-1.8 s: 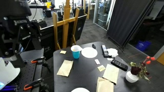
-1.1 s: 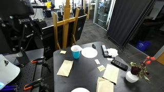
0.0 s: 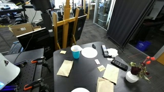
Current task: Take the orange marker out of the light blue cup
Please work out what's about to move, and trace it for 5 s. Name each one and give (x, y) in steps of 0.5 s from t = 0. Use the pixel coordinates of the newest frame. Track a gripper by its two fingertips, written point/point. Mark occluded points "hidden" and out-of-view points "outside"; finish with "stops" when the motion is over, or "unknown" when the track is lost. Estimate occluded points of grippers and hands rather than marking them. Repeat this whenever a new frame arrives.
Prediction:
gripper: (54, 36)/(52, 31) (57, 34)/(55, 29) (63, 36)/(60, 31) (66, 40)/(64, 35) (69, 42)/(66, 38) (71, 44)/(68, 40) (71, 45)/(68, 40) (73, 47)/(71, 42) (75, 47)/(73, 43) (74, 48)/(73, 45) (73, 49)/(72, 46)

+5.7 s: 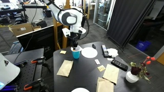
orange marker: (76, 54) (76, 54) (76, 54) (76, 53) (76, 53) (75, 53) (75, 49) (74, 43) (75, 37) (79, 37) (85, 45)
gripper: (75, 50)/(73, 47) (75, 50)/(74, 48) (75, 50)/(74, 48) (75, 51)/(74, 49) (75, 51)/(75, 50) (75, 50)/(75, 49) (74, 46)/(74, 45) (74, 40)/(73, 39) (74, 33)/(73, 32) (78, 33)/(77, 33) (85, 42)/(84, 41)

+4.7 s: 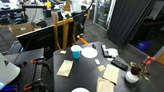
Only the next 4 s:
orange marker: (83, 40) (88, 49) (89, 55) (89, 60) (87, 64) (85, 67) (80, 68) (78, 64) (76, 63)
gripper: (81, 37)/(81, 36) (87, 47)/(86, 46) (89, 55)/(88, 53) (88, 60)/(87, 58) (87, 65)/(86, 63) (85, 67)/(84, 64) (86, 68)/(82, 60) (85, 61)/(80, 53) (84, 55)/(78, 48)

